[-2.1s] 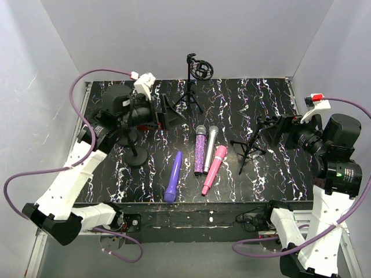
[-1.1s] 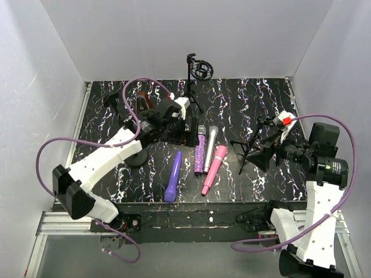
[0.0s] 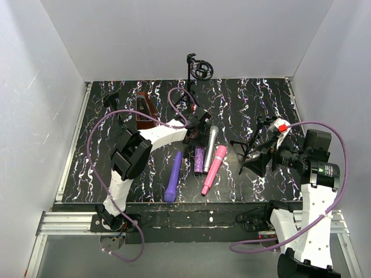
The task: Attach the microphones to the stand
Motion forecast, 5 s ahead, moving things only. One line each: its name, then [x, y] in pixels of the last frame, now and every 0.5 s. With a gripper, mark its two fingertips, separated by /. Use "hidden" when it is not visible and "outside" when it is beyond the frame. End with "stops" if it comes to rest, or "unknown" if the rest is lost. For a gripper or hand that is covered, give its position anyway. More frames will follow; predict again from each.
glittery purple microphone: [199, 150] [196, 148] [207, 121] [227, 108] [233, 105] [232, 109] [232, 112] [224, 99] [207, 57] [203, 41] [204, 42]
robot's left gripper: [191, 144]/[203, 145] [193, 143]/[200, 144] [203, 107]/[211, 107] [233, 105]/[239, 105] [235, 97]/[242, 97] [220, 94]/[233, 92] [231, 108]/[240, 108] [218, 98]/[224, 98] [197, 39]/[205, 40] [200, 37]/[209, 38] [197, 31]/[206, 33]
robot's right gripper: [243, 162]/[254, 148] [242, 163]/[253, 149] [241, 154]/[246, 141] [227, 136]/[231, 127] [225, 130]/[225, 128] [226, 140]/[226, 136] [226, 141]/[225, 137] [232, 134]/[234, 125] [244, 137]/[250, 125] [246, 137]/[251, 126] [247, 136]/[252, 125]

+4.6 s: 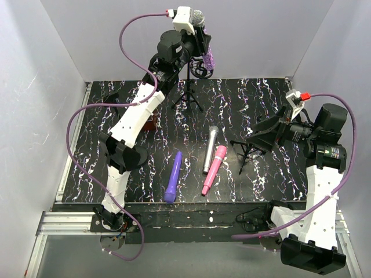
glittery purple microphone: [203, 39] [204, 43] [204, 48] [202, 48] [201, 48] [202, 49] [202, 48] [202, 48] [205, 48] [202, 46] [201, 46]
robot's left gripper: [200, 35]/[208, 35] [197, 36]/[206, 38] [200, 43]/[208, 47] [201, 45]/[209, 49] [199, 46]/[207, 50] [199, 48]/[206, 53] [198, 46]/[206, 50] [198, 46]/[206, 50] [201, 50]/[209, 55] [193, 48]/[203, 52] [188, 59]/[202, 65]

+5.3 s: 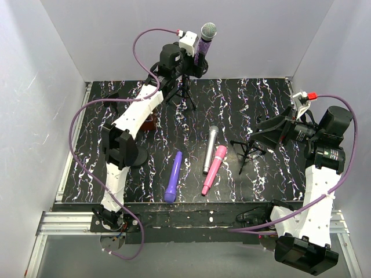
glittery purple microphone: [203, 47] [202, 47] [200, 47] [200, 46] [201, 46] [200, 43] [199, 43] [198, 42] [199, 41] [199, 46] [197, 51]
robot's left gripper: [189, 59]/[205, 65] [190, 58]/[206, 65] [191, 53]/[208, 62] [192, 43]/[209, 53] [198, 42]/[205, 47] [197, 44]/[204, 48] [197, 45]/[204, 50] [192, 45]/[200, 49] [195, 43]/[202, 46] [189, 47]/[200, 51] [187, 56]/[204, 62]

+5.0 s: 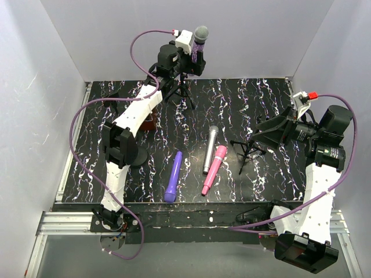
glittery purple microphone: [197, 51] [195, 57] [195, 57] [195, 57] [195, 58] stops
robot's left gripper: [187, 56]/[204, 62] [187, 55]/[205, 62] [179, 47]/[198, 53] [185, 30]/[197, 32] [198, 27]/[199, 27] [196, 33]/[197, 33] [171, 30]/[188, 28] [152, 94]/[168, 98] [151, 133]/[166, 135] [156, 142]/[170, 141] [157, 142]/[171, 142]
robot's right gripper: [252, 135]/[255, 125] [252, 136]/[255, 126] [252, 136]/[255, 126] [252, 137]/[255, 127] [251, 138]/[255, 128] [251, 138]/[254, 128] [252, 138]/[255, 126] [251, 144]/[262, 130] [249, 151]/[259, 137] stops

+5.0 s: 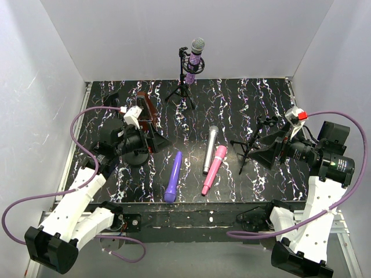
robot's left gripper: [157, 142]/[171, 142] [158, 144]/[172, 143] [159, 145]/[172, 145] [159, 151]/[173, 150] [166, 156]/[183, 158] [162, 156]/[181, 159] [160, 157]/[179, 160] [159, 158]/[178, 161] [158, 158]/[177, 162] [158, 160]/[177, 163] [156, 161]/[176, 165]

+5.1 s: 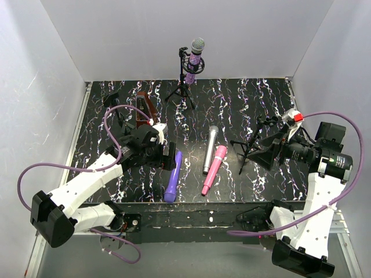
plain violet microphone: [173, 177] [173, 177] [173, 177] [174, 177] [174, 177] [173, 177] [173, 177] [178, 171] [186, 152] [191, 143] [194, 141]
robot's left gripper: [156, 162]/[176, 166] [155, 162]/[175, 166] [154, 163]/[174, 166] [156, 159]/[177, 163] [164, 172]/[181, 177] [168, 177]/[180, 180] [170, 178]/[177, 180] [176, 172]/[183, 174] [188, 151]/[194, 152] [194, 141]/[199, 142] [197, 141]/[201, 142]
robot's right gripper: [248, 154]/[258, 141] [241, 165]/[248, 150] [236, 178]/[240, 161] [236, 181]/[240, 164] [235, 182]/[239, 165] [235, 182]/[239, 165] [235, 182]/[239, 165] [236, 183]/[239, 165] [232, 176]/[232, 158] [227, 174]/[223, 155] [221, 166]/[218, 149]

